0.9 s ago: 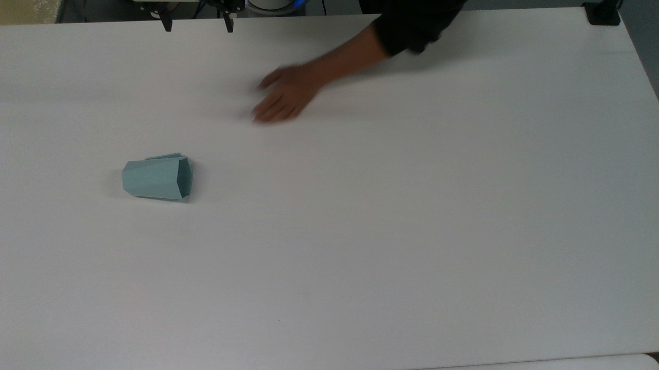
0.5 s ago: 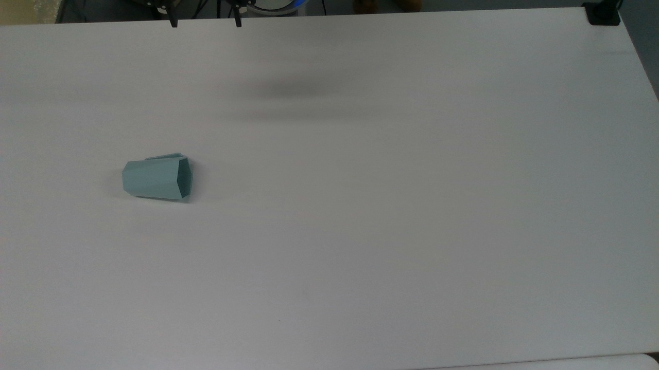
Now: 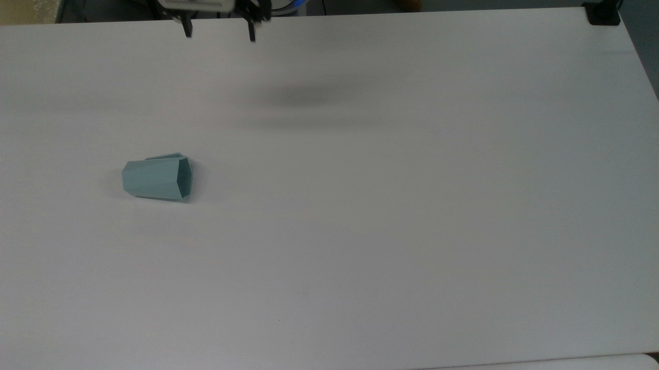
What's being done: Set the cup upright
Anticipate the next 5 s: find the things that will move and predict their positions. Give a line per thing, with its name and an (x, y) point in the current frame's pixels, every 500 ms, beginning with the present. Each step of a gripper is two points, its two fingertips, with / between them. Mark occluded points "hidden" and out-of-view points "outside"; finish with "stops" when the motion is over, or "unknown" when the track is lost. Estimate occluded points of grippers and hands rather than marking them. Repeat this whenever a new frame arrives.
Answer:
teal hexagonal cup: (159, 178) (159, 178) (159, 178) (159, 178) (159, 178) (159, 178) (159, 178) (154, 180) (150, 165) (174, 133) (246, 121)
black robot gripper: (189, 37)/(253, 41) (201, 97)/(252, 118) (197, 131)/(238, 156) (183, 146)/(219, 168) (158, 153)/(196, 176) (153, 161)/(185, 182) (147, 172)/(164, 184) (142, 173)/(149, 177) (133, 154)/(139, 157) (146, 119)/(152, 122) (219, 113)/(224, 115)

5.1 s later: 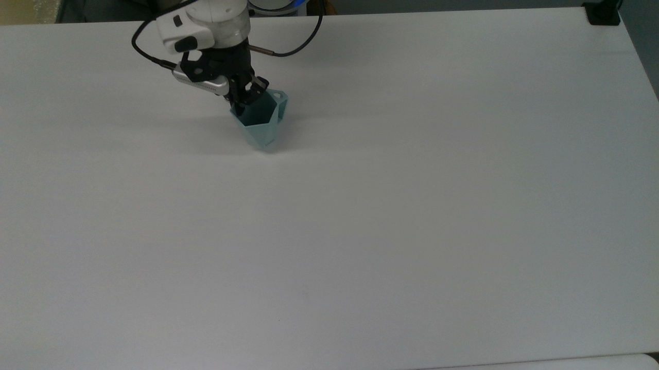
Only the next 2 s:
teal hexagonal cup: (261, 118) (273, 122) stops
black robot gripper: (234, 112)/(239, 114) (248, 117)/(253, 119) (249, 118)/(254, 120) (244, 116)/(262, 121) (218, 81)/(264, 92)

